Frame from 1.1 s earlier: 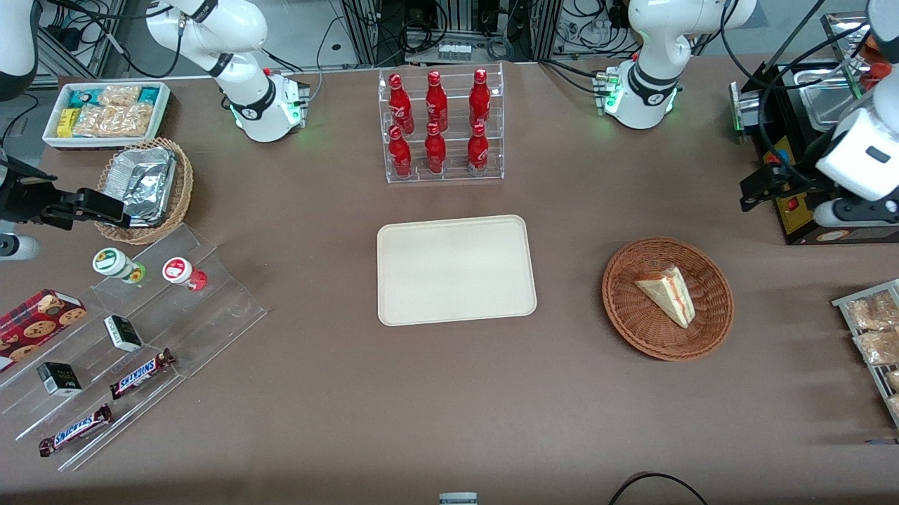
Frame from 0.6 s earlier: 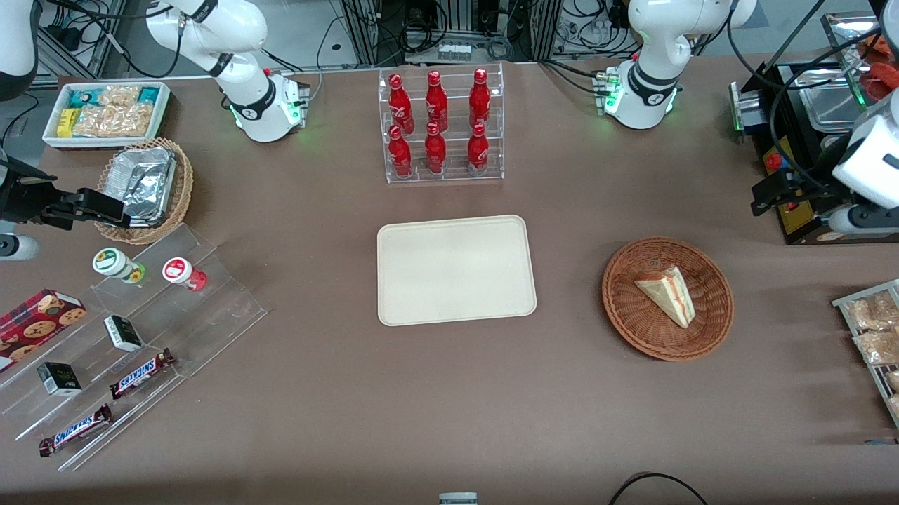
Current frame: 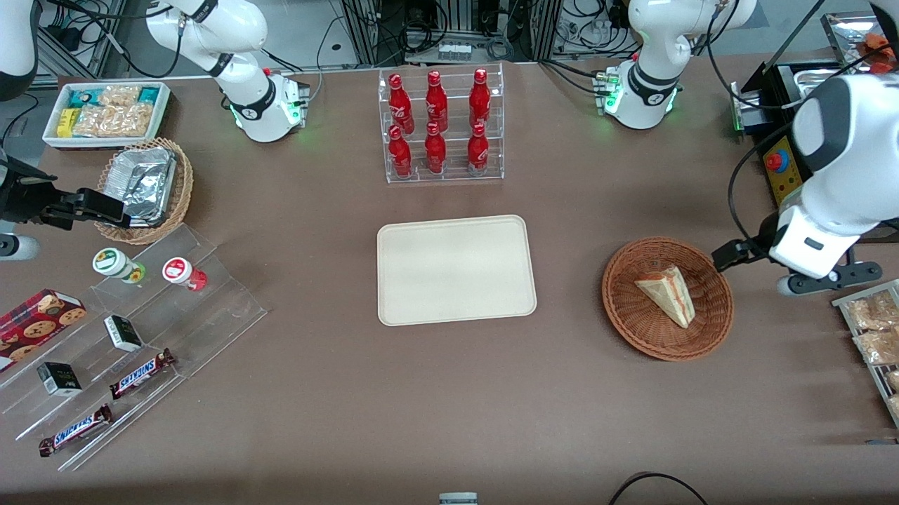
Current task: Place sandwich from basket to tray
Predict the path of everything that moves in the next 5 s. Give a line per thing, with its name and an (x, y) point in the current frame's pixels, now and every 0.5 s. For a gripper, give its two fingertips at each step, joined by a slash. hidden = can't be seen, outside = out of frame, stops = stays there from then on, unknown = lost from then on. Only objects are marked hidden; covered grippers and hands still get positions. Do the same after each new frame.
triangular sandwich: (669, 295) (669, 295) (669, 295) (669, 295) (669, 295) (673, 298) (675, 298) (647, 292) (565, 283) (486, 272) (453, 267)
gripper: (720, 267)/(768, 257) (686, 287)/(719, 263) (668, 283)/(697, 260) (659, 289)/(688, 267) (654, 293)/(682, 272) (660, 289)/(673, 279) (676, 288)/(685, 282) (643, 273)/(654, 268) (543, 254)/(556, 252) (471, 248)/(482, 248) (446, 250)/(456, 250)

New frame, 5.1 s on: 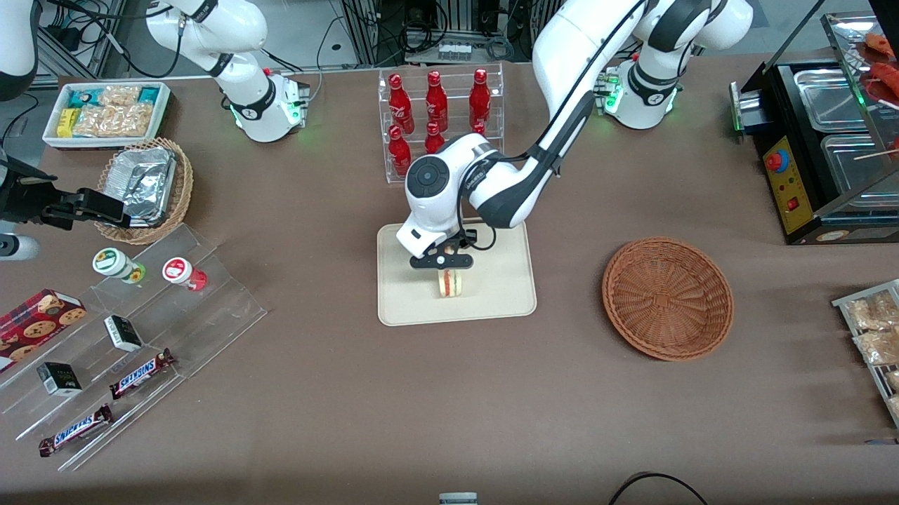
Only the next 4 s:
gripper: (444, 251)/(455, 251) (444, 249)/(454, 249) (435, 250)/(459, 250) (437, 251)/(477, 247) (518, 233)/(566, 224) (628, 202)/(682, 198) (700, 188)/(757, 188) (736, 193)/(793, 190) (738, 218)/(796, 216)

